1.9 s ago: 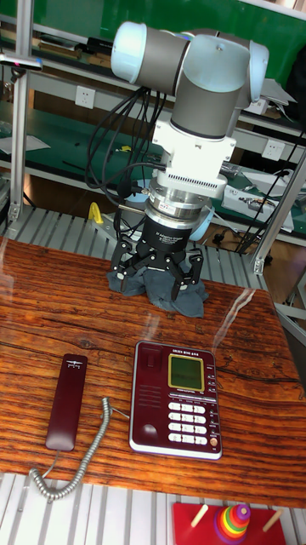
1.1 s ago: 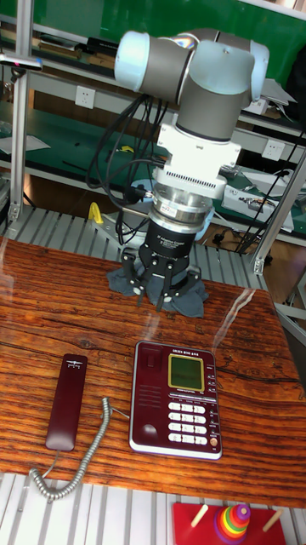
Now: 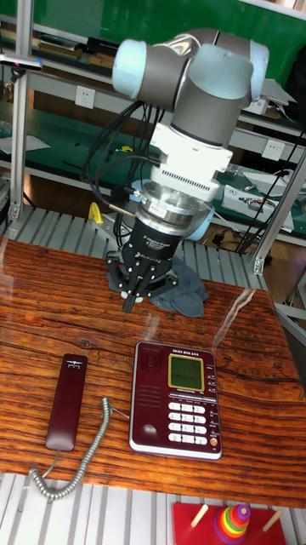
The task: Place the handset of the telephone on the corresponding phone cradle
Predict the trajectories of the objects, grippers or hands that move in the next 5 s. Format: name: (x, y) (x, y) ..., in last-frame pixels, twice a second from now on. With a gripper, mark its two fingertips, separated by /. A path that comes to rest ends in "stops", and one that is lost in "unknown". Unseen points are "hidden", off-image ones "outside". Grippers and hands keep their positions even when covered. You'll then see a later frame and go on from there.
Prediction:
black two-finger gripper: (125, 311)/(129, 312) (121, 313)/(125, 315) (117, 316)/(121, 317) (115, 315)/(120, 316) (113, 314)/(117, 315) (111, 313)/(115, 314) (107, 314)/(111, 316) (98, 319)/(102, 320) (87, 324)/(91, 325) (79, 332)/(84, 333) (77, 344)/(82, 345)

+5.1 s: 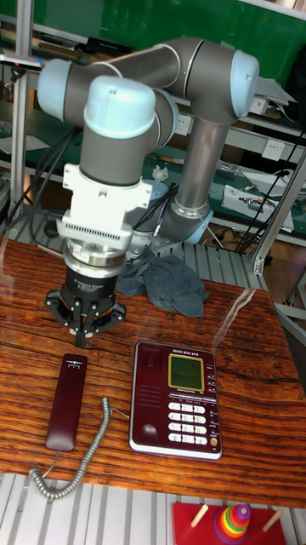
black two-finger gripper: (77, 346)/(82, 347) (75, 353)/(80, 354) (74, 359)/(78, 360) (72, 363)/(76, 364) (64, 365)/(82, 367) (57, 366)/(90, 370) (52, 368)/(94, 372) (47, 370)/(99, 375) (44, 374)/(99, 380) (43, 379)/(97, 385) (43, 383)/(95, 389)

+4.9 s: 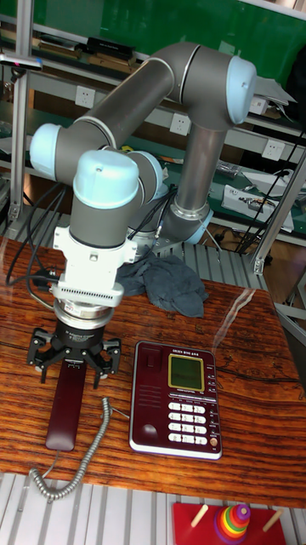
black two-finger gripper: (43, 383)/(95, 388) (44, 384)/(95, 389) (44, 385)/(95, 390) (44, 387)/(93, 391) (43, 389)/(91, 392) (44, 388)/(91, 391) (45, 386)/(92, 389) (46, 384)/(93, 387) (47, 386)/(92, 389) (47, 390)/(90, 393) (49, 392)/(88, 395)

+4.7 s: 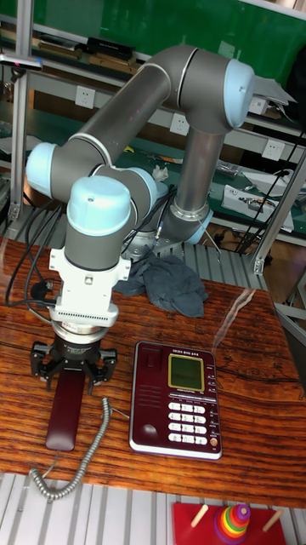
maroon telephone handset: (67, 403) (67, 403) (67, 403) (67, 402) (68, 398) (68, 395) (77, 390) (86, 385) (93, 382) (105, 381) (116, 381)
black two-finger gripper: (48, 391)/(89, 395) (49, 392)/(87, 395) (51, 393)/(85, 396) (52, 393)/(84, 395) (53, 388)/(85, 391) (54, 385)/(86, 387) (63, 378)/(95, 382) (72, 372)/(104, 377) (79, 368)/(111, 374) (91, 368)/(123, 374) (103, 367)/(134, 374)

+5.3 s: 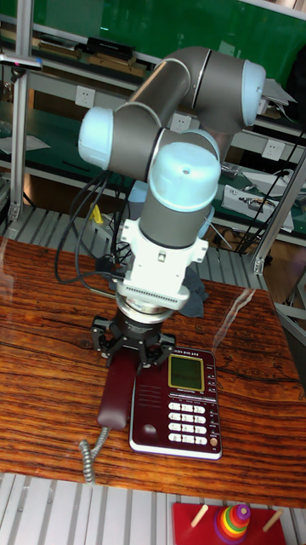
maroon telephone handset: (120, 381) (133, 381) (146, 380) (152, 383) (152, 390) (151, 395) (149, 398) (149, 399) (151, 400) stops
black two-finger gripper: (108, 367)/(139, 374) (120, 366)/(151, 372) (131, 366)/(163, 371) (136, 370)/(168, 374) (137, 376)/(168, 380) (136, 381)/(167, 386) (134, 384)/(166, 389) (135, 385)/(166, 390) (136, 386)/(167, 391) stops

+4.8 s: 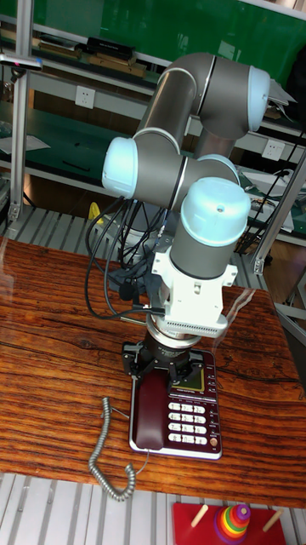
maroon telephone handset: (153, 401) (153, 400) (153, 398) (150, 395) (150, 396) (151, 398) (152, 401) (153, 401) (153, 400) (152, 399) (151, 396)
black two-finger gripper: (138, 387)/(169, 392) (138, 386)/(169, 391) (138, 384)/(169, 389) (136, 381)/(167, 386) (136, 381)/(167, 387) (137, 384)/(168, 389) (138, 387)/(169, 392) (138, 388)/(169, 392) (139, 387)/(170, 391) (138, 385)/(169, 390) (137, 383)/(168, 388)

